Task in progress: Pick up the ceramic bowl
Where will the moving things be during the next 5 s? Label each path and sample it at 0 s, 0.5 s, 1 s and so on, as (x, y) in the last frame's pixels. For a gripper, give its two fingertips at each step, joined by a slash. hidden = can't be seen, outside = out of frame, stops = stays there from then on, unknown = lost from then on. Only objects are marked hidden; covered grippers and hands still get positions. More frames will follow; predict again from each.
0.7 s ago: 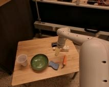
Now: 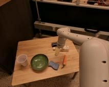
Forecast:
robot's right gripper: (56, 55)/(60, 49) (56, 55)/(60, 49) (56, 55)/(60, 49) (55, 53)/(61, 48) (51, 51)/(59, 47) (45, 54)/(53, 50) (43, 56)/(49, 52) (42, 58)/(47, 54) (42, 59)/(46, 56) (42, 60)/(46, 57) (44, 59)/(45, 58)

